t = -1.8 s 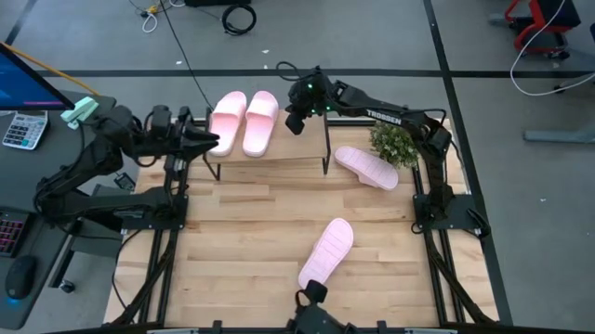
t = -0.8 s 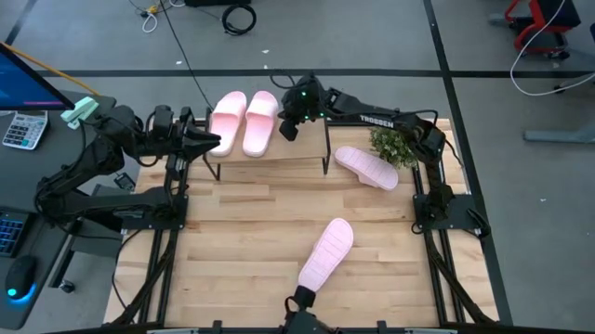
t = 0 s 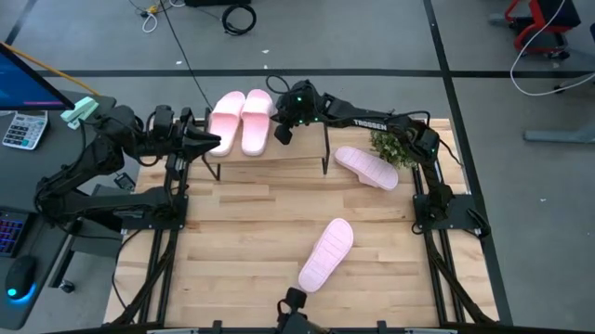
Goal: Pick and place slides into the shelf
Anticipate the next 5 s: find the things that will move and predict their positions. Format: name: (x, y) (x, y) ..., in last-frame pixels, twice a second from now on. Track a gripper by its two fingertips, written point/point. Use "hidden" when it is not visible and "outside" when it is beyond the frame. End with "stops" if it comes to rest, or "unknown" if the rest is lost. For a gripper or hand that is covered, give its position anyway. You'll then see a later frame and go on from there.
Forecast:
robot's left gripper: (221, 138)/(220, 142) (221, 138)/(220, 142) (222, 140)/(222, 144) (231, 138)/(231, 143) (236, 135)/(236, 140) (237, 135)/(237, 141) (261, 151)/(261, 157) (271, 153)/(271, 159) (270, 146)/(271, 152) stops
robot's right gripper: (271, 119)/(271, 119) (271, 119)/(271, 119) (278, 122)/(279, 118) (320, 136)/(321, 131) (357, 156)/(359, 151) (379, 187)/(382, 183) (376, 210)/(379, 203) (380, 213)/(385, 201) (381, 203)/(387, 188) (380, 206)/(387, 190) (386, 199)/(393, 184)

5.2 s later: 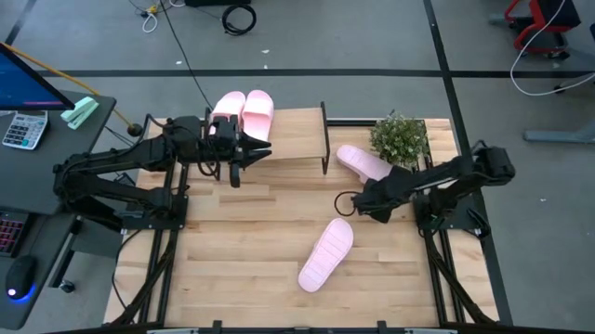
ribbed lilac-pink slide sandal: (367, 166) (369, 165) (371, 164) (366, 172) (355, 159) (342, 135) (329, 114) (310, 122) (291, 130) (281, 135) (280, 136)
robot's left gripper: (271, 145)/(271, 151) (271, 145)/(271, 151) (271, 145)/(271, 151) (271, 145)/(271, 151) (271, 145)/(271, 151) (271, 143)/(271, 149) (265, 138)/(266, 144) (251, 133)/(252, 139) stops
robot's right gripper: (386, 198)/(393, 183) (384, 190)/(392, 178) (386, 187)/(388, 185) (380, 197)/(383, 195) (378, 208)/(381, 206) (371, 178)/(374, 177) (331, 144)/(334, 144) (303, 146)/(304, 147) (287, 156)/(288, 157) stops

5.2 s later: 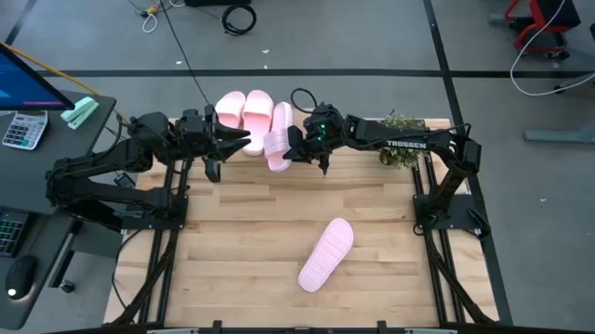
robot's right gripper: (282, 157)/(284, 159) (279, 159)/(281, 160) (282, 161)/(285, 163) (281, 159)/(287, 163) (280, 158)/(283, 160) (282, 154)/(286, 156) (283, 156)/(288, 159) (282, 161)/(290, 166) (286, 164)/(294, 168) (300, 146)/(305, 148) (303, 141)/(303, 141)

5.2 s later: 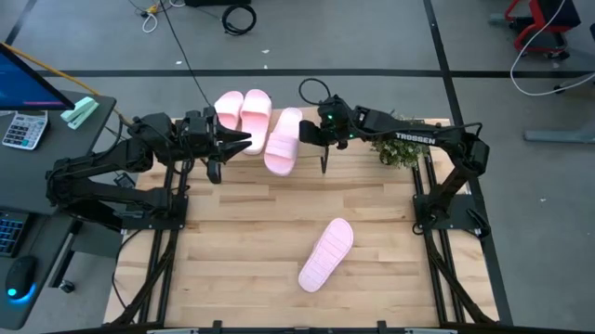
robot's left gripper: (251, 135)/(252, 142) (251, 135)/(252, 142) (251, 135)/(252, 142) (251, 135)/(252, 142) (251, 134)/(251, 141) (251, 134)/(251, 141) (251, 134)/(251, 141) (254, 148)/(255, 154) (271, 172)/(272, 177) (278, 174)/(279, 180) (280, 172)/(281, 177)
robot's right gripper: (303, 141)/(303, 141) (301, 143)/(301, 143) (294, 142)/(294, 142) (295, 138)/(295, 138) (295, 134)/(295, 134) (300, 127)/(300, 127) (299, 128)/(299, 128) (318, 141)/(320, 139) (344, 194)/(345, 190) (351, 226)/(352, 222) (343, 220)/(347, 212)

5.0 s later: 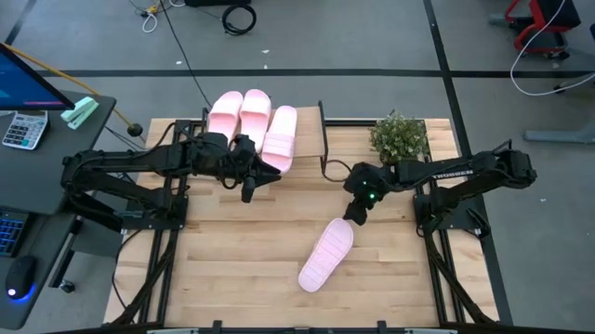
ribbed lilac-pink slide sandal: (326, 254) (326, 259) (325, 264) (326, 263) (333, 230) (330, 167) (320, 125) (316, 123) (314, 124) stops
robot's left gripper: (280, 172)/(281, 177) (280, 172)/(281, 177) (280, 172)/(281, 176) (280, 172)/(281, 176) (279, 171)/(280, 176) (273, 161)/(274, 166) (265, 158)/(266, 163) stops
robot's right gripper: (343, 220)/(347, 212) (337, 226)/(342, 219) (335, 237)/(338, 231) (338, 245)/(338, 244) (350, 221)/(350, 220) (347, 170)/(348, 168) (329, 131)/(330, 129) (317, 135)/(318, 132) (305, 132)/(306, 130) (315, 131)/(316, 129) (320, 137)/(320, 135)

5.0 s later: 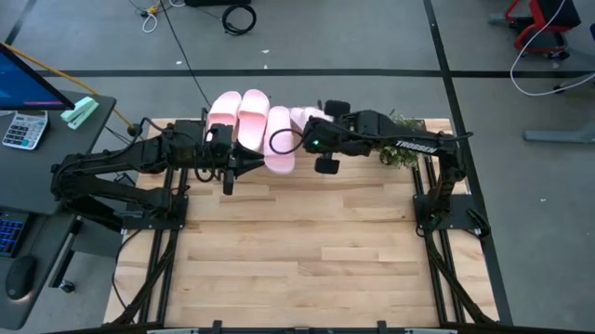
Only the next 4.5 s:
ribbed lilac-pink slide sandal: (314, 127) (311, 135) (309, 137) (306, 137) stops
robot's right gripper: (320, 137)/(320, 134) (318, 145)/(318, 143) (316, 152)/(315, 150) (310, 164)/(309, 162) (305, 169)/(305, 166) (305, 168)/(304, 165) (305, 163)/(305, 159) (305, 160)/(305, 156) (306, 162)/(306, 152) (306, 166)/(306, 151)

